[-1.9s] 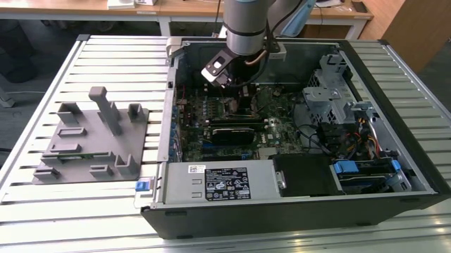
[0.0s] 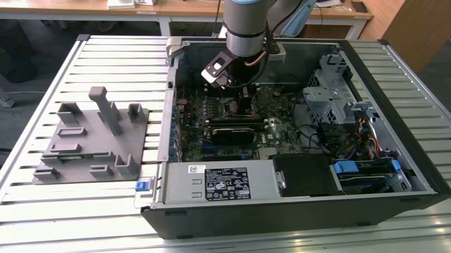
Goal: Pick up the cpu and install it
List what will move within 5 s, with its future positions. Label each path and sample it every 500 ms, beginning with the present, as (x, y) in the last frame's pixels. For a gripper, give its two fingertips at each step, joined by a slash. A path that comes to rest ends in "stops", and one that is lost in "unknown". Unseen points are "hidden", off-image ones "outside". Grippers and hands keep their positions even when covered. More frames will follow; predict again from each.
gripper: (240, 116)/(238, 104) (240, 117)/(238, 103) (240, 116)/(238, 103) (241, 113)/(238, 100) (241, 109)/(239, 100) (240, 105)/(239, 101) (240, 101)/(240, 101) (240, 99)/(240, 99) (241, 97)/(241, 96) (241, 94)/(241, 94) (242, 91)/(242, 91)

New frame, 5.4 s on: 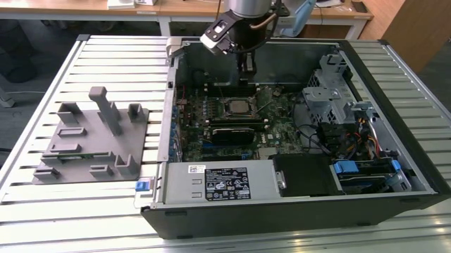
gripper: (242, 88)/(242, 88) (243, 83)/(243, 83) (244, 76)/(244, 76) (244, 75)/(244, 75) (245, 79)/(245, 79) (252, 79)/(252, 79) (257, 79)/(257, 79) (262, 80)/(262, 80) (267, 81)/(267, 81) (268, 84)/(268, 84) (271, 87)/(271, 86)

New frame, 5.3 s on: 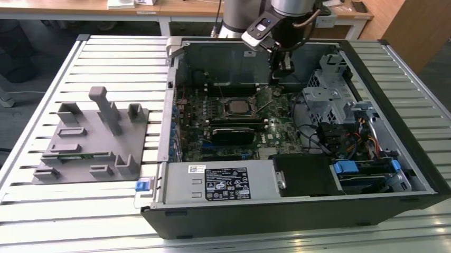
metal CPU socket retention plate: (262, 105) (262, 105) (262, 105) (262, 105) (262, 105) (262, 105) (262, 104) (260, 102) (255, 100) (250, 100) (240, 107)
gripper: (272, 87)/(272, 87) (273, 89)/(273, 88) (274, 90)/(274, 90) (275, 91)/(275, 91) (276, 92)/(276, 92) (276, 95)/(276, 95) (275, 96)/(275, 96) (270, 96)/(270, 96) (263, 96)/(263, 96) (258, 97)/(258, 96) (255, 97)/(255, 97)

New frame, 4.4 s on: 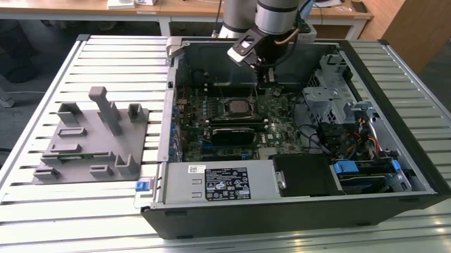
metal CPU socket retention plate: (252, 99) (242, 106) stops
gripper: (259, 96)/(259, 96) (256, 97)/(256, 97) (252, 97)/(252, 97) (246, 98)/(246, 98) (242, 99)/(242, 99) (238, 102)/(238, 101) (235, 103)/(235, 103) (233, 105)/(233, 104) (232, 107)/(232, 106) stops

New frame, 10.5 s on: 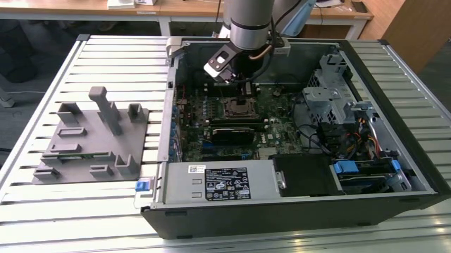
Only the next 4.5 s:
gripper: (240, 107)/(240, 106) (241, 106)/(241, 106) (241, 104)/(241, 104) (242, 101)/(242, 101) (242, 97)/(242, 97) (243, 94)/(243, 93) (243, 91)/(243, 91) stops

